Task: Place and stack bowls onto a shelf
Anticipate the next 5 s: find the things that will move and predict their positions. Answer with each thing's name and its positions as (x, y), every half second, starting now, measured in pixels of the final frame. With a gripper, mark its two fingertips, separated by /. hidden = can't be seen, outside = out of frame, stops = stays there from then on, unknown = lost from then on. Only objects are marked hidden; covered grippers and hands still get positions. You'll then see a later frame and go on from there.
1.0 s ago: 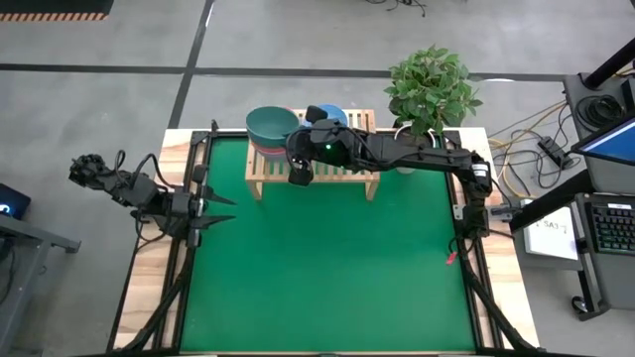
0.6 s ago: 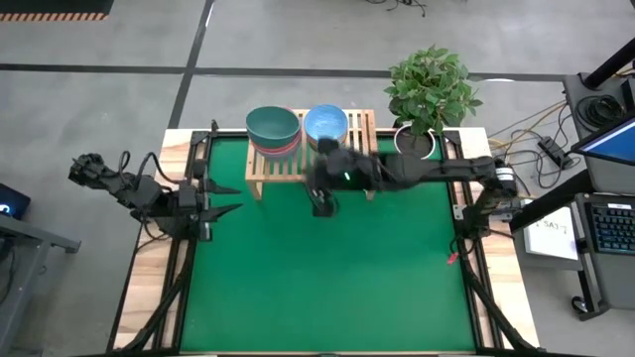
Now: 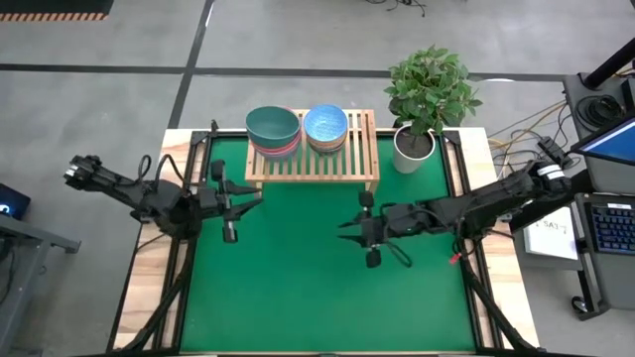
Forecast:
robot's left gripper: (260, 190)/(262, 197) (272, 148)/(275, 154) (294, 129)/(297, 134) (292, 116)/(295, 120) (293, 123)/(296, 127) (295, 127)/(298, 131) (292, 182)/(292, 188) (259, 205)/(258, 211) (242, 202)/(241, 208) (241, 210)/(240, 216) (248, 221)/(247, 227)
robot's right gripper: (337, 235)/(336, 228) (361, 227)/(361, 220) (373, 226)/(373, 219) (373, 226)/(372, 219) (373, 226)/(372, 219) (373, 226)/(372, 219) (378, 225)/(377, 218) (388, 222)/(388, 216) (405, 213)/(404, 207) (410, 221)/(409, 214) (399, 225)/(398, 221)

